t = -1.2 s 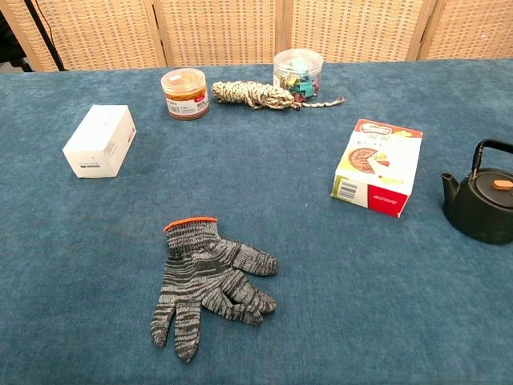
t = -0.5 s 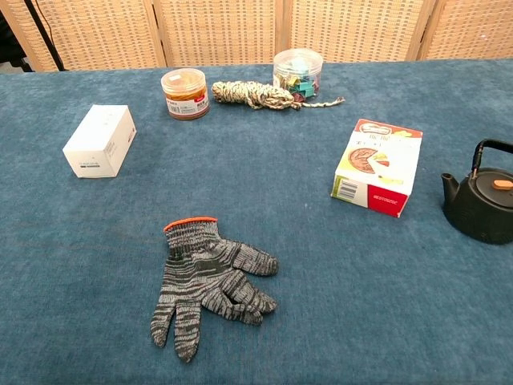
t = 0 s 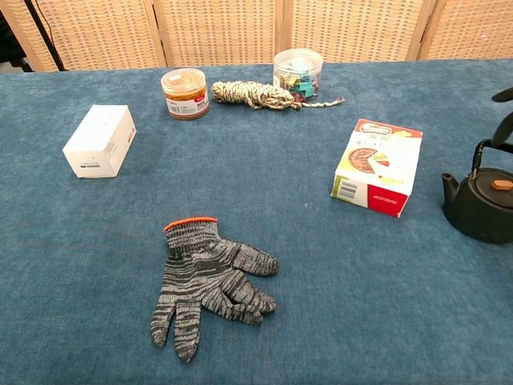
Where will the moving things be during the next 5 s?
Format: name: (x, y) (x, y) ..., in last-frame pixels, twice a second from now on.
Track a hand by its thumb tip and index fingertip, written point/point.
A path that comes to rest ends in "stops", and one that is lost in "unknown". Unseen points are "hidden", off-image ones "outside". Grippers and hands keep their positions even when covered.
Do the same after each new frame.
black teapot lid with orange knob: (500, 188) (500, 188) (500, 188) (500, 188) (500, 188) (500, 188) (500, 188) (500, 188) (500, 188) (502, 187) (491, 173)
five-fingered robot hand: (511, 176)/(494, 145) (499, 187)/(470, 163) (499, 188)/(475, 170) (498, 190)/(478, 175) (505, 187)/(488, 173) (509, 190)/(494, 174) (507, 192)/(494, 174) (505, 194)/(495, 177) (501, 192)/(498, 180) (502, 188)/(503, 178) (492, 174)/(491, 163)

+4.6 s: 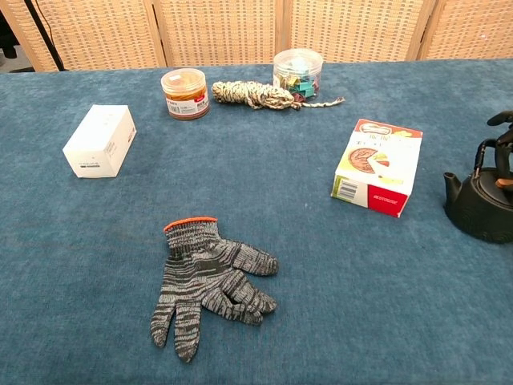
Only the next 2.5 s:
black teapot lid with orange knob: (503, 187) (488, 170) (423, 212) (417, 233) (413, 250) (413, 250)
five-fingered robot hand: (503, 188)/(504, 177) (490, 170)/(488, 159) (422, 213)/(419, 198) (430, 207)/(414, 184) (435, 201)/(410, 173) outside

